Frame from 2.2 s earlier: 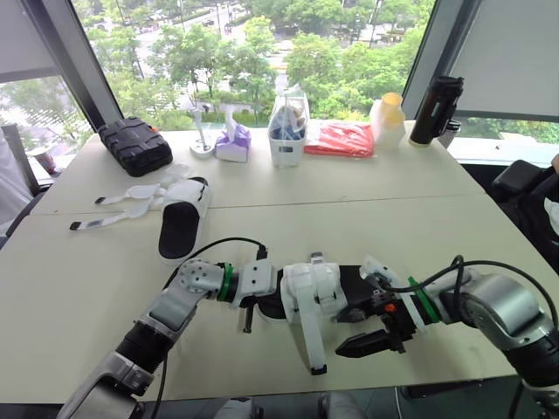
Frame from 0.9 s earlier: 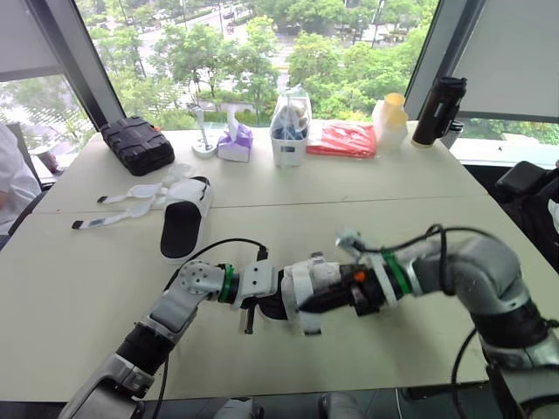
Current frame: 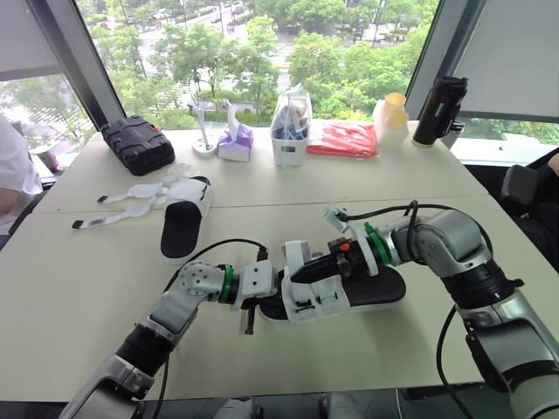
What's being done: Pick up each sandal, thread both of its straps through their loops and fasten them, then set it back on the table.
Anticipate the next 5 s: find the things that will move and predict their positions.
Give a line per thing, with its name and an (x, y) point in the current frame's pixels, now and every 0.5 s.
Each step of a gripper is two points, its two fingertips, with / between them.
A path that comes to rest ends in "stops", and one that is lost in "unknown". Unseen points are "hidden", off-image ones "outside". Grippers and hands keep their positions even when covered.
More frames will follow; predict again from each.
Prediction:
right gripper: (291, 276)/(290, 279) (291, 278)/(290, 282) (290, 278)/(289, 282) (294, 277)/(293, 281) (294, 281)/(293, 284) (297, 296)/(296, 300) (300, 309)/(299, 316) (305, 310)/(304, 328) (311, 312)/(309, 341) (316, 312)/(313, 351) (317, 312)/(312, 349)

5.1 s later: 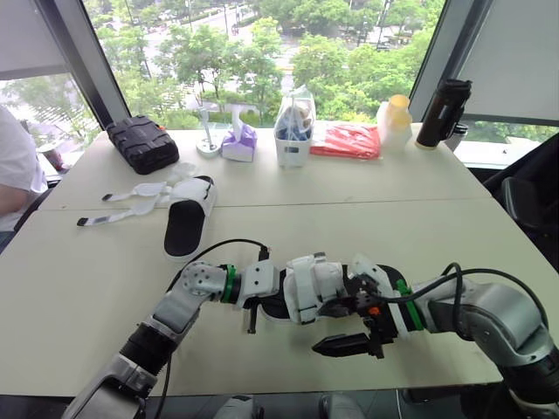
white sandal with black footbed: (331, 290) (328, 289) (329, 290) (329, 291) (331, 295) (336, 299) stops
right gripper: (317, 312)/(312, 348) (313, 310)/(304, 343) (306, 315)/(297, 350) (299, 329)/(295, 341) (308, 348)/(307, 354) (332, 394)/(331, 399) (341, 353)/(340, 358) (315, 303)/(314, 307) (301, 268)/(295, 282) (300, 250)/(288, 274) (300, 251)/(289, 270)

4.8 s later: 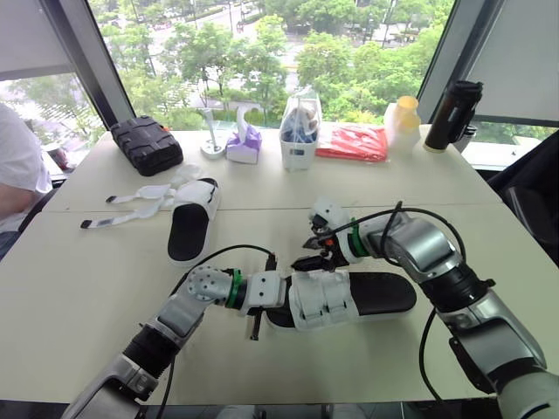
white sandal with black footbed: (339, 299) (339, 299) (339, 299) (339, 299) (337, 298) (335, 297) (333, 297) (331, 296) (328, 295) stops
white sandal with black footbed: (192, 220) (192, 220) (192, 220) (192, 220) (192, 220) (189, 221) (187, 223) (185, 223) (179, 220) (175, 218) (174, 217)
left gripper: (303, 306)/(301, 311) (303, 306)/(301, 311) (303, 306)/(301, 311) (303, 305)/(301, 311) (302, 305)/(300, 310) (300, 305)/(299, 310) (299, 305)/(297, 310) (297, 303)/(295, 309) (280, 305)/(278, 310) (263, 293)/(261, 297) (253, 271)/(251, 275)
right gripper: (302, 246)/(291, 266) (296, 258)/(287, 276) (297, 264)/(291, 277) (292, 262)/(290, 266) (293, 252)/(292, 257) (302, 250)/(300, 258) (312, 248)/(308, 259) (336, 237)/(334, 252) (349, 251)/(347, 245) (332, 268)/(327, 247) (298, 276)/(290, 257)

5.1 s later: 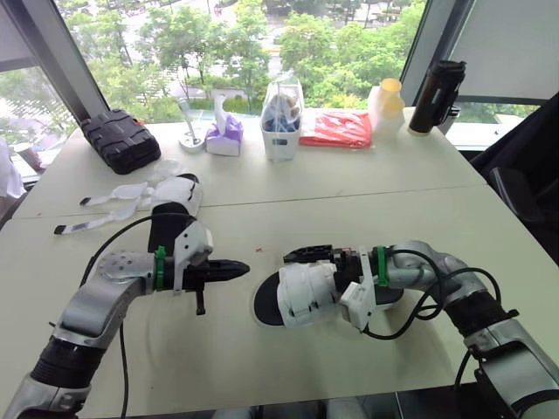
white sandal with black footbed: (326, 292) (327, 272) (358, 210) (374, 207) (377, 206) (379, 206) stops
white sandal with black footbed: (174, 217) (171, 218) (169, 219) (166, 219) (169, 219) (171, 218) (174, 218) (173, 218) (172, 218) (188, 217) (230, 248)
left gripper: (251, 267)/(249, 271) (247, 261)/(245, 265) (248, 256)/(247, 259) (242, 249)/(242, 254) (210, 231)/(219, 245) (177, 214)/(195, 236) (153, 197)/(177, 225) (161, 183)/(181, 206) (170, 173)/(185, 190) (197, 179)/(201, 189) (254, 223)/(250, 231)
right gripper: (292, 278)/(283, 258) (301, 262)/(297, 256) (336, 186)/(337, 178) (359, 185)/(361, 180) (343, 201)/(341, 209) (328, 216)/(320, 238) (316, 227)/(303, 261) (314, 226)/(300, 259) (313, 223)/(298, 256) (318, 219)/(302, 251) (333, 214)/(317, 245)

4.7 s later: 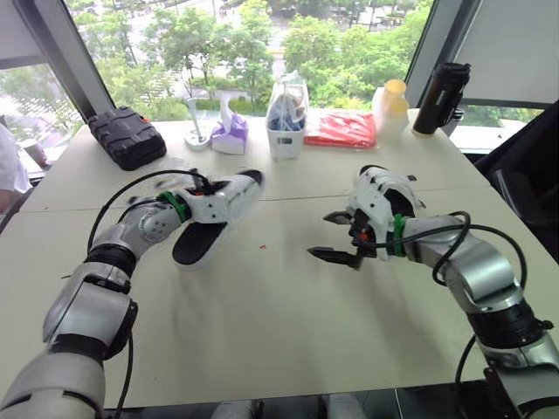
white sandal with black footbed: (386, 206) (379, 205) (379, 205) (379, 205) (379, 205) (379, 205) (379, 205) (378, 206) (372, 208) stops
white sandal with black footbed: (218, 216) (238, 270) (243, 281) (245, 285) (244, 285) stops
left gripper: (231, 182)/(230, 192) (270, 251)/(264, 258) (273, 268)/(266, 273) (282, 263)/(266, 279) (244, 248)/(234, 282) (208, 223)/(218, 258) (209, 221)/(225, 243) (212, 225)/(229, 241) (228, 230)/(240, 233) (248, 208)/(244, 225) (244, 207)/(240, 216)
right gripper: (322, 218)/(307, 250) (340, 211)/(324, 243) (339, 210)/(322, 242) (335, 212)/(319, 244) (332, 219)/(317, 251) (328, 231)/(318, 265) (304, 270)/(305, 277) (284, 281)/(284, 290) (277, 284)/(279, 292) stops

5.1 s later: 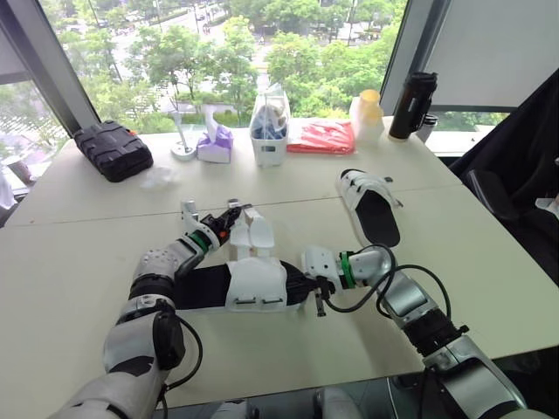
white sandal with black footbed: (239, 285) (239, 285) (239, 287) (237, 293) (232, 296) (235, 292) (240, 288) stops
left gripper: (242, 208)/(239, 215) (254, 203)/(251, 208) (262, 278)/(258, 286) (260, 307)/(241, 342) (219, 255)/(210, 301) (219, 326)/(223, 348) (216, 349)/(226, 376) (225, 342)/(235, 370) (231, 323)/(238, 342) (236, 305)/(241, 315) (242, 288)/(244, 291)

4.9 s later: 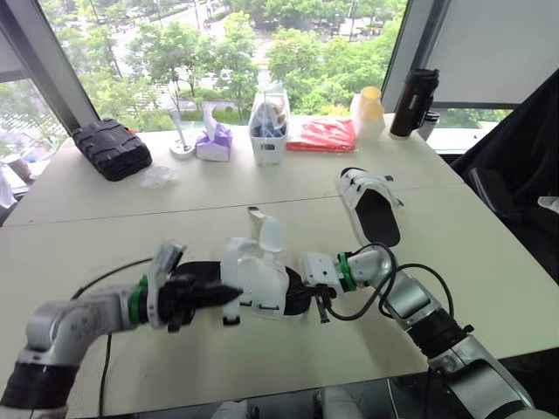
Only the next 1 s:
left gripper: (241, 290)/(243, 292) (246, 282)/(248, 285) (251, 275)/(252, 277)

